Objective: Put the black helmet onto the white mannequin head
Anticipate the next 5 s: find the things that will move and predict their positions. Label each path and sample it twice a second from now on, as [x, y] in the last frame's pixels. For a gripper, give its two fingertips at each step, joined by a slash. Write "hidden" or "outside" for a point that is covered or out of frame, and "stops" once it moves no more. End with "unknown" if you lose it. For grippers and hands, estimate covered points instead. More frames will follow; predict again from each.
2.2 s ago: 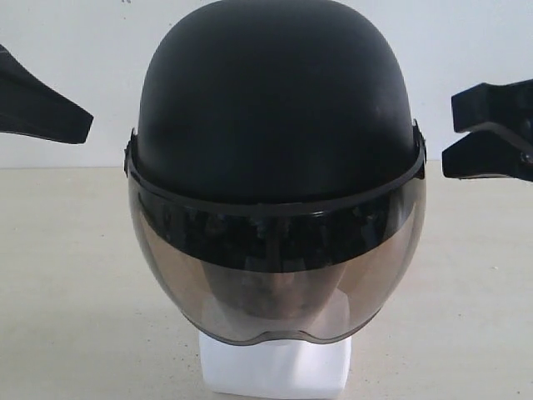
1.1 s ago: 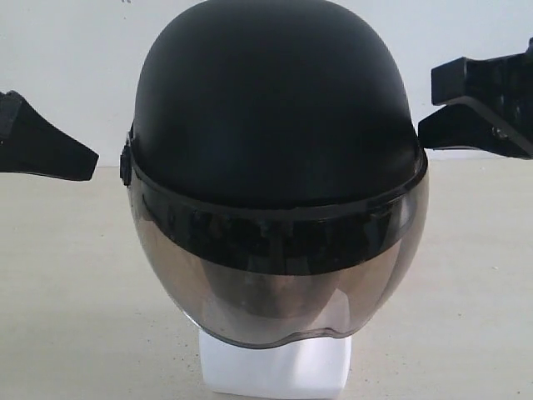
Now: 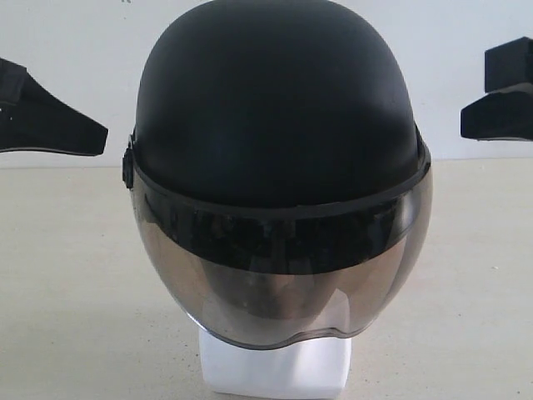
left gripper: [105, 139]/[102, 143] [130, 137]/[128, 141] [145, 137]/[143, 141] [141, 125]/[138, 129] [125, 107]/[122, 112] [114, 102]/[111, 106] [118, 147]/[115, 151] [127, 148]/[124, 151] [133, 152]/[130, 156] [138, 151]/[135, 156] [113, 140]/[110, 144]
right gripper: [461, 122]/[465, 126] [455, 132]/[459, 137] [453, 134]/[456, 139] [453, 136]/[456, 141] [455, 142]/[458, 147] [451, 146]/[454, 151] [422, 149]/[426, 153] [417, 163]/[421, 168] [418, 158]/[422, 162] [429, 148]/[433, 152] outside

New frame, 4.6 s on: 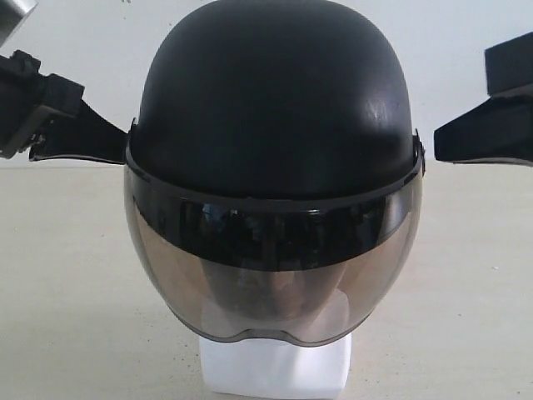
left gripper: [138, 150]/[136, 154] [107, 138]/[104, 142] [125, 91]/[120, 97] [127, 83]/[122, 91] outside outside outside outside outside outside outside

